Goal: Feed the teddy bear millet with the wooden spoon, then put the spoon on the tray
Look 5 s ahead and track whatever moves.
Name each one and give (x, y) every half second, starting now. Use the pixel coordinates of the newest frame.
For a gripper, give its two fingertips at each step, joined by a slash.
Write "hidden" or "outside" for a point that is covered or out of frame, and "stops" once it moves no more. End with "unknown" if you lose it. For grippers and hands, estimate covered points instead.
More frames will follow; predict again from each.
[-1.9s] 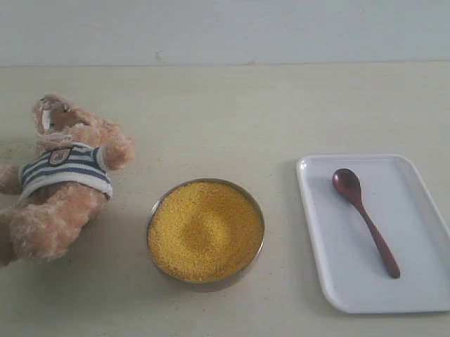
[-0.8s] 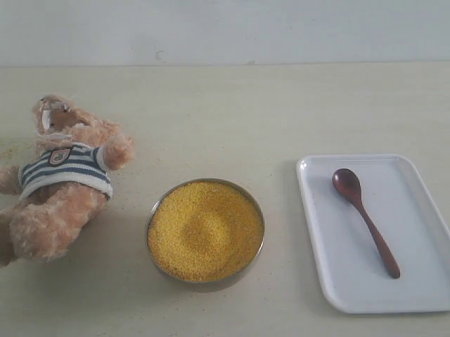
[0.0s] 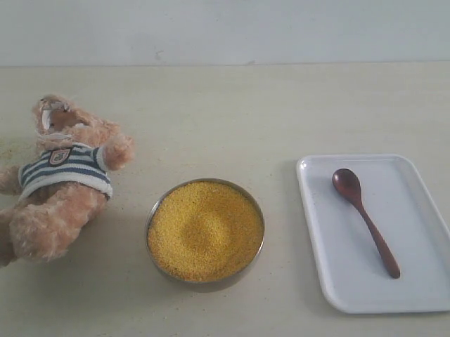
teddy bear in striped shirt: (62, 179) (62, 179) (62, 179) (56, 181) (57, 181) (59, 180) (59, 181) (52, 183) (76, 191) (75, 206) (76, 211)
robot's left gripper: outside outside (8, 195)/(70, 174) (29, 205)/(91, 192) (21, 197)/(86, 190) (8, 214)/(76, 208) (27, 245)/(93, 233) (38, 235)/(65, 235) (15, 218)/(25, 247) (15, 229)/(23, 260) (16, 235)/(23, 265)

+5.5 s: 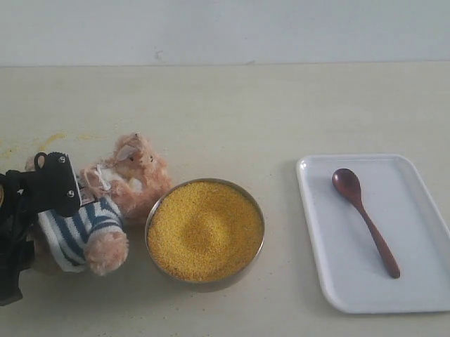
teddy bear in striped shirt: (77, 216) (77, 216) (77, 216) (73, 197) (68, 186) (68, 186) (68, 186) (68, 186) (64, 191) (60, 195) (59, 198)
dark wooden spoon: (366, 220) (366, 220) (366, 220) (366, 220) (368, 219) (373, 210) (379, 202) (356, 191) (309, 177) hidden hidden
robot's left gripper: (18, 239)/(25, 270) (18, 239)/(25, 269) (18, 239)/(25, 270) (11, 225)/(26, 251) (6, 224)/(23, 250) (6, 224)/(23, 250) (6, 224)/(23, 250) (6, 224)/(23, 250) (3, 227)/(21, 253) outside/(3, 265) outside/(3, 264)
robot's right gripper: outside (437, 138)/(443, 136) (383, 217)/(419, 209) (368, 224)/(401, 217) (363, 232)/(395, 224) (376, 231)/(382, 229) (384, 210)/(390, 208) (379, 212)/(386, 210) (335, 173)/(339, 165) (291, 194)/(289, 186) (280, 204)/(277, 196)

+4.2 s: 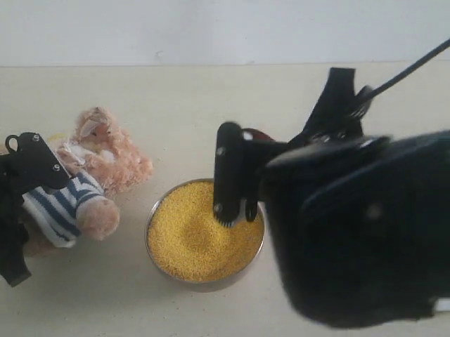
dark wooden spoon: (288, 172) hidden hidden hidden hidden (260, 235) (255, 238) (217, 197) (143, 150) (146, 137) (147, 123)
robot's left gripper: outside/(13, 258) outside/(2, 265) outside/(3, 264) outside/(4, 264) outside/(5, 264) outside/(7, 263) outside/(6, 263) outside/(8, 261) outside/(6, 250) stops
robot's right gripper: (324, 163)/(325, 154) (285, 200)/(282, 192) (275, 215)/(272, 207) (265, 227)/(263, 218) (279, 243)/(279, 234) (273, 240)/(275, 232) (278, 260)/(281, 252) (227, 209)/(232, 202) (154, 162)/(160, 156) (164, 140)/(167, 133) (154, 128)/(156, 120)

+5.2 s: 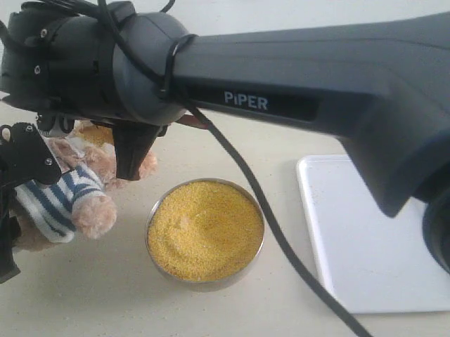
teddy bear in striped shirt: (56, 188) (56, 188) (58, 187) (59, 184) (57, 170) (52, 152) (52, 152) (51, 152) (54, 157) (62, 181) (69, 196)
dark wooden spoon: (148, 118) hidden hidden hidden (272, 99) (382, 179) (384, 213) (377, 225) (368, 231) (365, 234) (365, 234)
robot's left gripper: outside/(7, 249) outside/(7, 249) outside/(8, 249) outside/(12, 246) outside/(17, 243) outside/(22, 224) outside/(22, 224) outside/(22, 224) (1, 208)/(30, 224) (25, 232)/(55, 243) (40, 242)/(70, 250)
robot's right gripper: (165, 118)/(166, 110) (151, 106)/(152, 99) (167, 108)/(168, 100) (188, 93)/(193, 86) (294, 108)/(301, 104) (386, 193)/(393, 191) (386, 226)/(393, 225) (378, 238)/(387, 237) (371, 220)/(406, 215) (374, 192)/(412, 190) (369, 184)/(407, 182)

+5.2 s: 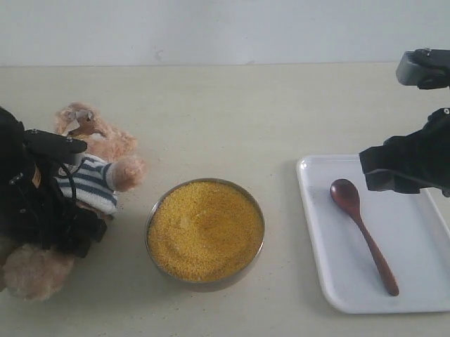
robot's left gripper: (31, 242)/(84, 253) (13, 218)/(85, 229) (29, 166)/(42, 168) (2, 85)/(5, 85) outside outside outside outside outside outside outside
robot's right gripper: (368, 179)/(405, 178) (367, 177)/(404, 177) (382, 185)/(388, 185) (423, 131)/(423, 131) outside outside stops

